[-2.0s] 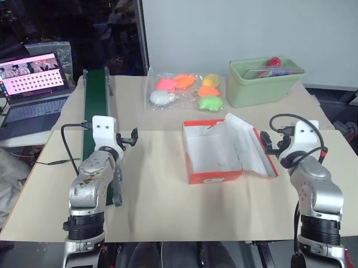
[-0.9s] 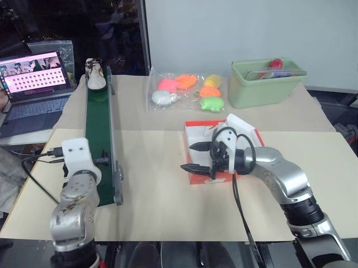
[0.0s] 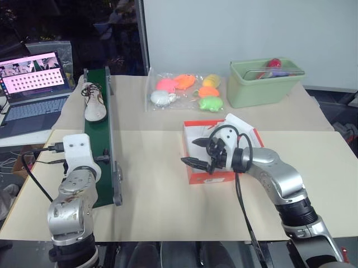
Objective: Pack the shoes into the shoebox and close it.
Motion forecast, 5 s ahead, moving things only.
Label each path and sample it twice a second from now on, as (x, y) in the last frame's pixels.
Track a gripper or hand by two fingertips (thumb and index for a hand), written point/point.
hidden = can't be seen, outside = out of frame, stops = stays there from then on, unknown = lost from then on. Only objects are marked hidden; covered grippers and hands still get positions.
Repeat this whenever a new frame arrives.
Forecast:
white sneaker with brown laces: (95, 102) (95, 121) (92, 141) (96, 149) (98, 102) (155, 104) (166, 110) (166, 108) (164, 107) (194, 91) (215, 120)
left gripper: (74, 150)/(106, 149) (74, 147)/(107, 145) (78, 148)/(110, 147) (83, 160)/(109, 156) (83, 114)/(106, 116) (141, 114)/(154, 112) (152, 119)/(165, 119) (151, 118)/(164, 117) (148, 116)/(162, 115) (154, 120)/(173, 125) (168, 131)/(186, 143)
right gripper: (181, 159)/(192, 142) (179, 159)/(190, 142) (178, 159)/(190, 142) (179, 155)/(193, 139) (179, 140)/(193, 126) (172, 114)/(178, 114) (161, 106)/(169, 108) (166, 108)/(172, 110) (166, 108)/(172, 110) (196, 94)/(202, 95) (218, 119)/(223, 117)

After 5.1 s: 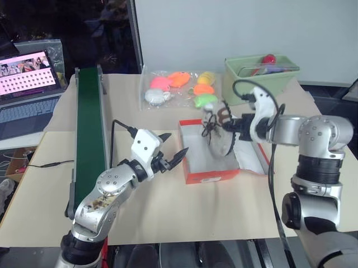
white sneaker with brown laces: (219, 129) (215, 153) (215, 154) (218, 157) stops
white sneaker with brown laces: hidden hidden hidden hidden hidden (42, 57) (89, 76) (89, 92) (89, 107) (90, 121) (91, 132)
left gripper: (171, 133)/(189, 147) (174, 142)/(187, 160) (172, 159)/(182, 180) (157, 149)/(172, 165) (91, 116)/(125, 115) (72, 128)/(105, 127) (76, 130)/(108, 129) (76, 135)/(108, 135) (76, 141)/(108, 140) (77, 143)/(106, 142) (80, 140)/(101, 140)
right gripper: (222, 126)/(226, 124) (217, 154)/(221, 151) (213, 151)/(218, 149) (206, 131)/(213, 132) (183, 117)/(201, 108) (182, 153)/(196, 137) (181, 174)/(191, 153) (181, 175)/(190, 154) (181, 177)/(190, 155) (180, 173)/(190, 153) (179, 166)/(190, 146)
human hand: outside outside outside outside outside (31, 47)/(35, 52) (78, 62)/(85, 65) outside outside outside outside

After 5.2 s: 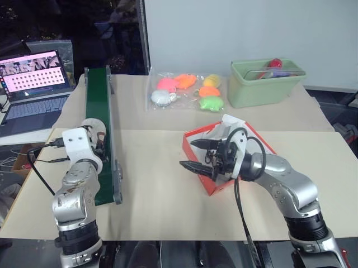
white sneaker with brown laces: (92, 137) (115, 118) (149, 116) (170, 115) (167, 109) (196, 92) (219, 132) (218, 150) (222, 149) (227, 143) (220, 138)
left gripper: (82, 140)/(100, 140) (104, 122)/(124, 124) (135, 122)/(155, 126) (153, 122)/(174, 126) (149, 117)/(169, 122) (157, 136)/(176, 151) (162, 151)/(176, 175) (163, 155)/(176, 180) (164, 155)/(176, 180) stops
right gripper: (179, 162)/(190, 143) (178, 141)/(188, 131) (177, 125)/(184, 124) (177, 115)/(182, 120) (175, 112)/(179, 115) (202, 95)/(207, 97) (224, 130)/(228, 132) (223, 145)/(226, 147) (225, 144)/(229, 146) (231, 137)/(235, 139) (224, 131)/(228, 133)

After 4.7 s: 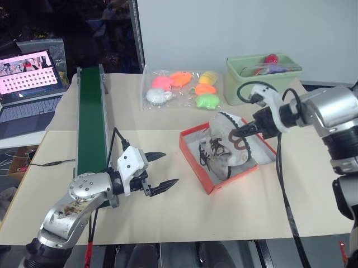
white sneaker with brown laces: (216, 157) (219, 157) (218, 157) (216, 157) (210, 157) (208, 159) (206, 162) (205, 162) (208, 162) (209, 161) (210, 161)
white sneaker with brown laces: (229, 140) (214, 136) (213, 148) (210, 157) (201, 157) (198, 161) (195, 164) (191, 164) (190, 164) (192, 164) (193, 163)
red shoebox with hinged lid: (226, 153) (226, 153) (226, 153) (225, 153) (218, 154) (214, 156) (212, 157) (211, 157) (211, 157) stops
left gripper: (166, 154)/(179, 179) (166, 154)/(179, 179) (165, 155)/(179, 180) (165, 156)/(179, 180) (166, 155)/(181, 178) (166, 150)/(181, 173) (165, 147)/(180, 171) (163, 146)/(178, 170) (162, 144)/(177, 166) (163, 145)/(177, 167) (165, 147)/(179, 170)
right gripper: (233, 133)/(237, 136) (218, 129)/(222, 131) (217, 143)/(221, 144) (212, 152)/(216, 154) (204, 155)/(207, 156) (199, 160)/(202, 160) (196, 163)/(199, 163) (194, 162)/(197, 162) (190, 162)/(193, 162) (204, 147)/(206, 146) (221, 160)/(224, 158)

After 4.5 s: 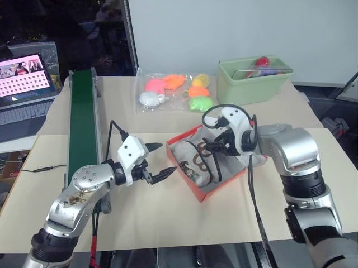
white sneaker with brown laces: (209, 161) (210, 161) (211, 160) (211, 160) (212, 150) (206, 149) hidden hidden hidden hidden hidden
white sneaker with brown laces: (192, 164) (193, 163) (194, 163) (195, 162) (196, 156) (189, 153) hidden hidden hidden hidden hidden
red shoebox with hinged lid: (213, 157) (214, 157) (215, 157) (216, 157) (218, 142) (209, 143) (202, 161) (201, 162) (197, 162) (196, 162) (202, 161)
left gripper: (163, 145)/(177, 167) (165, 147)/(179, 170) (167, 148)/(181, 172) (168, 150)/(182, 174) (168, 148)/(182, 172) (165, 147)/(179, 170) (163, 146)/(177, 170) (161, 146)/(176, 169) (161, 146)/(176, 169) (159, 144)/(174, 166) (153, 138)/(170, 159)
right gripper: (204, 147)/(206, 146) (221, 160)/(224, 158) (238, 172)/(241, 171) (245, 173)/(247, 170) (248, 142)/(251, 140) (239, 122)/(242, 120) (200, 143)/(202, 142) (174, 152)/(176, 151) (171, 155)/(173, 154) (171, 156)/(173, 154) (192, 140)/(195, 139)

